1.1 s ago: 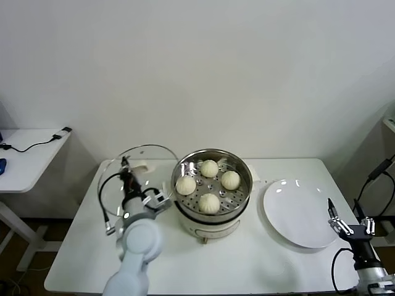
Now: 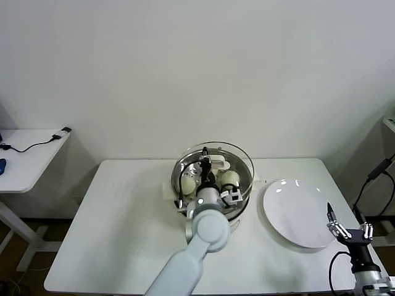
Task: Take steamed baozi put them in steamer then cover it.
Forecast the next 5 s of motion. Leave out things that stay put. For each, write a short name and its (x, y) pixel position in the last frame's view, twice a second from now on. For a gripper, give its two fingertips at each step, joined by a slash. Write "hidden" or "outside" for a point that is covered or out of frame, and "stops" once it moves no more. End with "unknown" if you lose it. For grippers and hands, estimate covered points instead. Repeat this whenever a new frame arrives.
glass lid with white handle: (215, 175) (214, 177) (213, 180) stops
robot's left gripper: (204, 147)/(204, 149) (206, 151)/(206, 153) (205, 153)/(205, 155) (203, 155)/(204, 157) (203, 156)/(203, 158) (203, 157)/(203, 159) (204, 156)/(205, 163) (208, 155)/(211, 172) (199, 156)/(207, 176) (153, 150)/(172, 167) (113, 182)/(142, 189)
robot's right gripper: (349, 206)/(324, 204) (348, 206)/(324, 204) (347, 206)/(323, 204) (347, 206)/(322, 205) (346, 207)/(322, 205) (346, 207)/(321, 205) (346, 207)/(322, 205) (346, 207)/(322, 205) (340, 208)/(315, 207) (317, 213)/(293, 214) (300, 221)/(276, 222)

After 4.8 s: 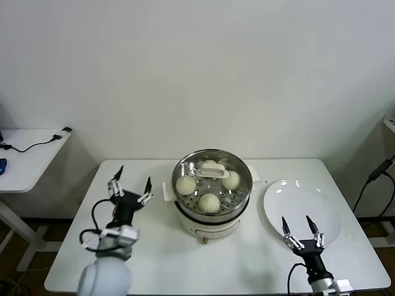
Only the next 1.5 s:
robot's left gripper: (125, 164)/(151, 176) (111, 214)/(138, 218) (121, 236)/(148, 239) (121, 239)/(149, 241)
robot's right gripper: (305, 217)/(281, 218) (295, 226)/(271, 228) (290, 229)/(266, 232) (291, 230)/(266, 234)

